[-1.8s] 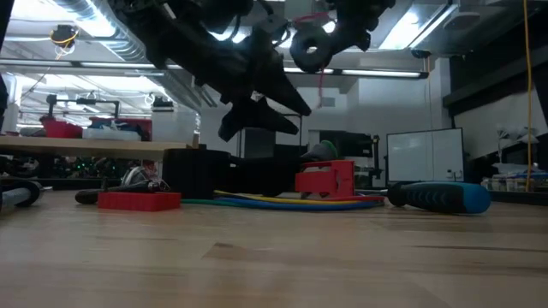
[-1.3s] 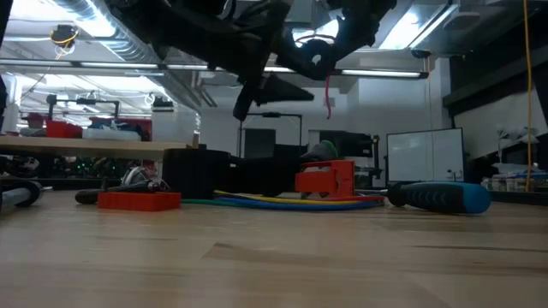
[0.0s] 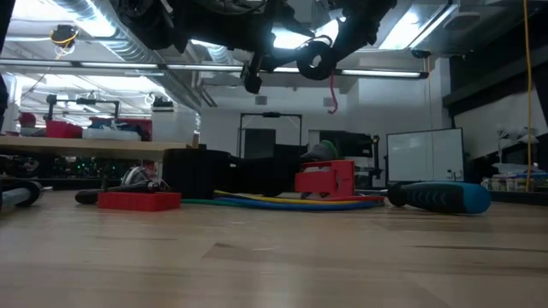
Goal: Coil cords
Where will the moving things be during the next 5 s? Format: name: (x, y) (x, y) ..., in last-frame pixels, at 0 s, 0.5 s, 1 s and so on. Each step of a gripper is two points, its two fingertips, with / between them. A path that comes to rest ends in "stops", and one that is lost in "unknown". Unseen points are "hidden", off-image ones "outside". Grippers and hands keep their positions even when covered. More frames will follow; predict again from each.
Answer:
red cord: (327, 56) (325, 56) (326, 56) (326, 56) (330, 62) (331, 60) (330, 60) (320, 59) (321, 57) (321, 59) (318, 66)
black spool: (316, 60) (316, 60) (316, 60) (316, 60) (319, 62) (319, 62) (319, 62) (314, 59) (310, 54) (314, 54) (328, 59)
robot's left gripper: (306, 54)/(313, 37) (309, 49)/(312, 42) (314, 45)/(317, 37) (324, 37)/(329, 20) (318, 50)/(322, 33) (313, 59)/(317, 43) (312, 57)/(316, 42) (313, 58)/(314, 52) (312, 73)/(312, 73) (312, 80)/(312, 79) (309, 93)/(309, 92)
robot's right gripper: (329, 63)/(329, 63) (328, 63)/(328, 63) (328, 63)/(328, 63) (328, 63)/(329, 63) (331, 64)/(332, 64) (331, 64)/(332, 64) (331, 64)/(332, 64) (326, 61)/(326, 61) (321, 57)/(321, 57) (326, 60)/(327, 60) (344, 65)/(344, 65)

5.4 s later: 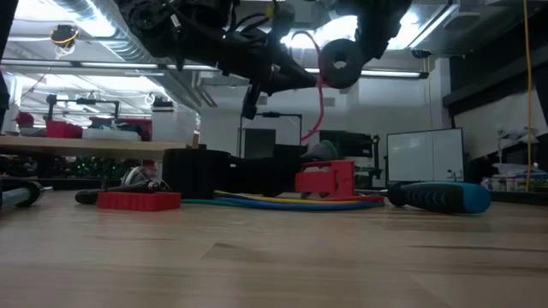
red cord: (315, 71) (305, 59) (295, 47) (293, 41) (294, 36) (295, 29) (297, 19) (292, 16) (284, 15) (278, 13) (279, 10)
black spool: (340, 63) (340, 64) (339, 64) (335, 62) (331, 59) (329, 58) (328, 58) (322, 58) (301, 42) (295, 34) (288, 19)
robot's left gripper: (313, 84)/(313, 83) (310, 48)/(311, 46) (308, 45)/(309, 41) (309, 40)/(309, 39) (309, 35)/(310, 33) (311, 16)/(313, 2) outside outside outside outside outside
robot's right gripper: (353, 69)/(353, 70) (352, 72)/(352, 73) (349, 87)/(349, 88) (346, 86)/(346, 87) (336, 82)/(336, 83) (337, 82)/(337, 83) (336, 82)/(336, 82) (332, 81)/(332, 82) (305, 65)/(305, 65) (300, 58)/(300, 59) (291, 46)/(291, 47)

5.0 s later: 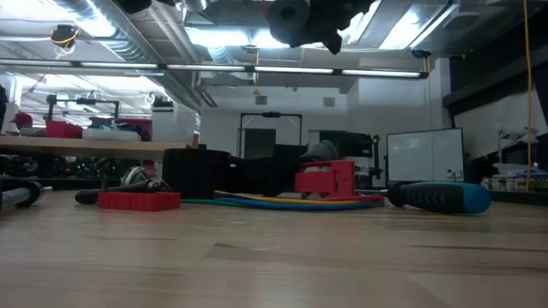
red cord: (279, 10) (278, 4) (253, 10) (226, 21) (199, 37) (242, 49) (383, 152) (364, 116) (345, 115) (340, 110) (334, 104)
black spool: (288, 19) (285, 7) (286, 5) (286, 5) (292, 18) (314, 46) (328, 51) (304, 8) (297, 0) (295, 0) (292, 0)
robot's left gripper: outside outside outside (200, 20)/outside (202, 83)/(202, 78) (227, 41)/(224, 29) (238, 29)/(238, 16) (271, 26)/(273, 14) (277, 3)/outside (276, 9)/outside (277, 8)/outside
robot's right gripper: (291, 46)/(291, 47) (284, 30)/(284, 30) (283, 21)/(283, 21) (286, 26)/(286, 27) (291, 33)/(291, 34) (324, 73)/(324, 74) (341, 81)/(341, 81) (314, 26)/(314, 27) (299, 11)/(298, 12) (290, 1)/(290, 3) (290, 2)/(290, 3)

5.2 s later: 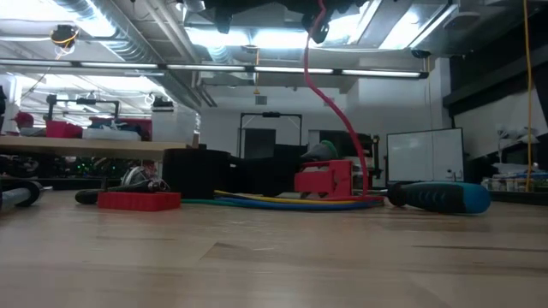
red cord: (332, 102) (330, 101) (311, 98) (286, 90) (281, 91) (273, 90) (268, 89) stops
black spool: (291, 0) (289, 0) (282, 1) (263, 2) (242, 0) stops
robot's left gripper: (278, 2)/outside (278, 2)/(278, 2) (276, 2)/(276, 2) (242, 11)/(242, 11) (232, 2)/(232, 2) (232, 2)/(232, 2) (230, 5)/(230, 5) (230, 3)/(230, 3) stops
robot's right gripper: (290, 2)/(289, 3) (288, 9)/(287, 12) (288, 6)/(284, 22) (286, 29)/(287, 42) (285, 51)/(289, 65) (272, 76)/(276, 90) (261, 77)/(268, 87) (259, 76)/(268, 84) (260, 76)/(269, 84) (260, 76)/(268, 83) (260, 76)/(260, 76)

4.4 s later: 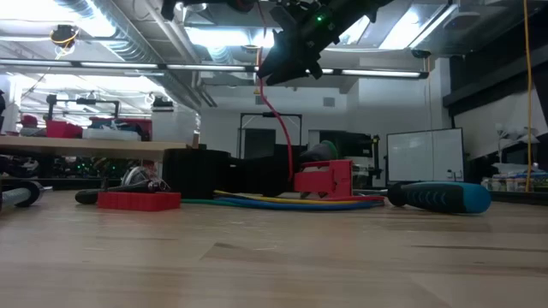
red cord: (268, 89) (268, 87) (265, 85) (251, 69) (213, 41) (226, 52) (251, 66) (263, 77) (262, 83) stops
gray glove with green cuff: (319, 154) (319, 154) (317, 153) (303, 155) (268, 184) stops
robot's left gripper: (231, 1)/(231, 1) (231, 0)/(231, 0) (229, 2)/(229, 2) (228, 5)/(228, 5) (237, 18)/(237, 18) (229, 5)/(229, 5) outside stops
robot's right gripper: (260, 76)/(269, 83) (260, 76)/(261, 77) (257, 70)/(257, 71) (241, 37)/(241, 38) (227, 4)/(227, 4) (228, 1)/(229, 8) (228, 2)/(231, 23) (237, 35)/(242, 47) (250, 59)/(256, 63) stops

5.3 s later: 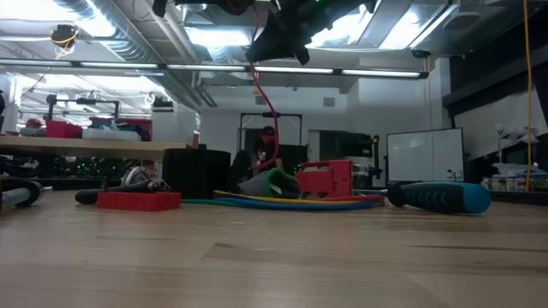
red cord: (261, 82) (253, 75) (246, 68) (251, 72) (243, 64) (240, 59) (237, 53) (236, 47) (246, 48) (261, 53) (262, 59)
black spool: (236, 0) (245, 3) (253, 5) (252, 3) (252, 3) (251, 5) (250, 13) (248, 26) (239, 29) (227, 13) (227, 7)
robot's left gripper: (223, 2)/(223, 2) (230, 7)/(230, 7) (249, 11)/(249, 11) (248, 1)/(248, 1) outside (246, 8)/(246, 8) (243, 18)/(243, 18) (234, 34)/(234, 34) (226, 42)/(226, 42) (211, 18)/(211, 18) (210, 17)/(210, 17)
robot's right gripper: (248, 58)/(250, 60) (234, 27)/(234, 27) (231, 14)/(231, 15) (235, 26)/(235, 27) (230, 14)/(230, 14) (228, 4)/(228, 5) (228, 2)/(228, 3) outside outside (248, 4)/(248, 5) (249, 7)/(249, 8)

